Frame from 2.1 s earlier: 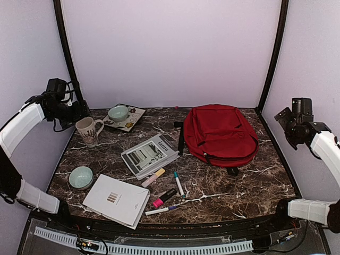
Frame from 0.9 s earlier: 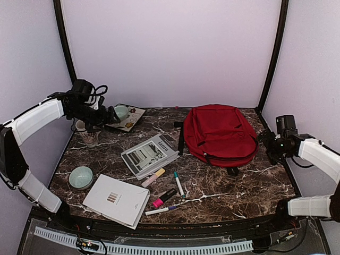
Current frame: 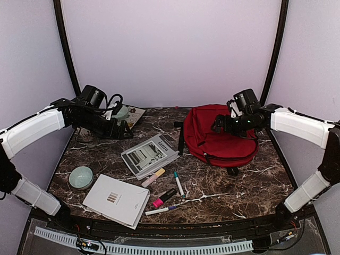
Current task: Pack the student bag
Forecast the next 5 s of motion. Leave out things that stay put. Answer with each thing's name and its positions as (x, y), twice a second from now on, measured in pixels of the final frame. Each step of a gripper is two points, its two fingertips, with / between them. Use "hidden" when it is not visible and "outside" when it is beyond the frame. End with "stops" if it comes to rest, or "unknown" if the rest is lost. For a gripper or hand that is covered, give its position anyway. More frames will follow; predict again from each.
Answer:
robot's left gripper: (117, 137)/(133, 137) (118, 135)/(135, 133) (118, 141)/(133, 139) (118, 142)/(132, 139) (127, 149)/(141, 143) (152, 156)/(167, 149) (149, 148)/(167, 138) (135, 130)/(154, 120) (130, 128)/(148, 119) (126, 126)/(144, 118) (123, 126)/(141, 119)
robot's right gripper: (212, 128)/(230, 132) (202, 142)/(217, 145) (199, 157)/(205, 158) (189, 161)/(196, 162) (197, 148)/(212, 152) (211, 147)/(225, 149) (210, 170)/(220, 170) (201, 183)/(211, 176) (197, 184)/(207, 178) (188, 179)/(198, 174) (190, 175)/(199, 173)

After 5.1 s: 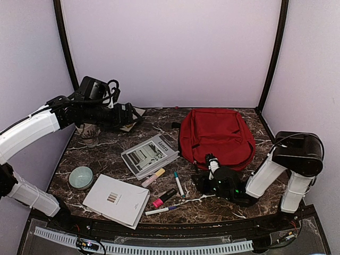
red backpack: (216, 140) (216, 140) (216, 140) (216, 141) (216, 142) (216, 143) (218, 144) (219, 145) stops
robot's left gripper: (123, 126)/(141, 118) (125, 123)/(143, 116) (128, 121)/(145, 113) (136, 128)/(151, 120) (163, 149)/(178, 143) (173, 158)/(187, 151) (176, 167)/(187, 155) (189, 169)/(198, 158) (196, 168)/(198, 166) (198, 168)/(198, 167) (194, 160)/(194, 160)
robot's right gripper: (192, 176)/(201, 174) (190, 174)/(195, 172) (191, 170)/(191, 170) (190, 168)/(190, 168) (195, 174)/(195, 174) (198, 175)/(198, 175) (200, 180)/(200, 180) (201, 182)/(201, 182) (203, 184)/(203, 184) (205, 184)/(205, 184) (199, 180)/(199, 180)

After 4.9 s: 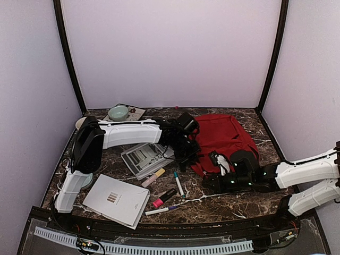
red backpack: (220, 147) (214, 147) (209, 148) (202, 148) (201, 149) (198, 152) stops
robot's left gripper: (197, 162)/(197, 162) (190, 150)/(191, 150) (180, 150)/(180, 150) (174, 149)/(175, 148) (173, 150)/(175, 149) (171, 133)/(187, 136) (177, 125)/(190, 141) (191, 144)/(193, 164) (196, 159)/(195, 176) (192, 174)/(192, 179) (188, 169)/(188, 170)
robot's right gripper: (203, 183)/(203, 183) (193, 174)/(193, 174) (200, 173)/(200, 173) (211, 168)/(211, 168) (211, 168)/(211, 168) (210, 168)/(210, 168) (208, 172)/(208, 172) (209, 178)/(209, 178) (207, 181)/(207, 181) (210, 181)/(210, 181) (217, 172)/(217, 172)

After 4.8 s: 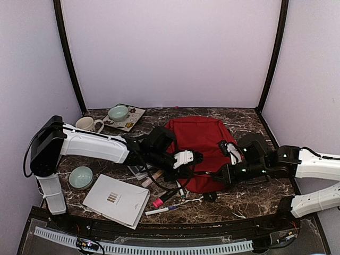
red backpack: (198, 154) (196, 154) (193, 153) (191, 153) (189, 155) (188, 156) (190, 157) (191, 157) (192, 158) (190, 161) (189, 161)
robot's left gripper: (191, 174)/(191, 175) (184, 163)/(184, 164) (176, 159)/(177, 160) (171, 160)/(171, 160) (166, 148)/(174, 163) (164, 146)/(180, 163) (183, 165)/(196, 183) (203, 169)/(213, 186) (207, 179)/(208, 180) (193, 182)/(194, 183) (190, 183)/(191, 184)
robot's right gripper: (213, 178)/(213, 178) (219, 166)/(219, 166) (222, 166)/(222, 166) (226, 166)/(226, 166) (216, 169)/(216, 169) (208, 172)/(208, 172) (212, 176)/(212, 176) (218, 176)/(218, 176) (220, 174)/(220, 174) (223, 172)/(223, 172) (225, 161)/(225, 161)

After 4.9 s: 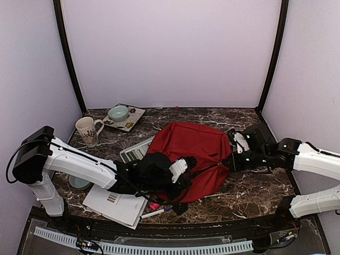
red backpack: (189, 161) (190, 160) (210, 151) (226, 153) (224, 160) (223, 160) (222, 160) (221, 162) (220, 164) stops
robot's left gripper: (190, 183)/(191, 184) (195, 180)/(196, 181) (215, 164)/(216, 165) (225, 165)/(225, 166) (207, 173)/(208, 174) (202, 172)/(203, 173) (201, 171)/(202, 172) (204, 171)/(206, 173) (194, 161)/(208, 179) (172, 121)/(192, 138) (146, 132)/(165, 145)
robot's right gripper: (224, 162)/(224, 162) (228, 154)/(228, 154) (241, 135)/(241, 135) (253, 156)/(253, 156) (249, 164)/(249, 164) (250, 166)/(250, 166) (255, 167)/(255, 167) (248, 161)/(261, 165) (236, 150)/(253, 151) (221, 146)/(236, 140) (207, 173)/(218, 162)

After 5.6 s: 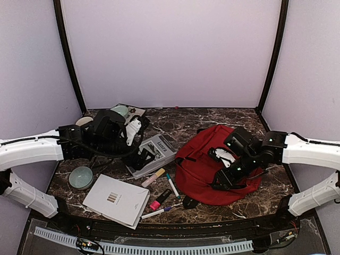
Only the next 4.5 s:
robot's left gripper: (138, 145)/(154, 157) (138, 151)/(154, 160) (153, 146)/(168, 154) (173, 147)/(187, 156) (183, 164)/(194, 174) (188, 181)/(196, 191) (187, 176)/(196, 188) (184, 181)/(193, 196) (187, 172)/(196, 191) (191, 156)/(202, 179)
robot's right gripper: (213, 187)/(221, 181) (221, 178)/(221, 178) (221, 164)/(221, 164) (228, 148)/(228, 148) (247, 154)/(247, 154) (247, 153)/(247, 153) (248, 150)/(248, 150) (249, 156)/(249, 156) (241, 157)/(244, 158) (243, 145)/(262, 152)

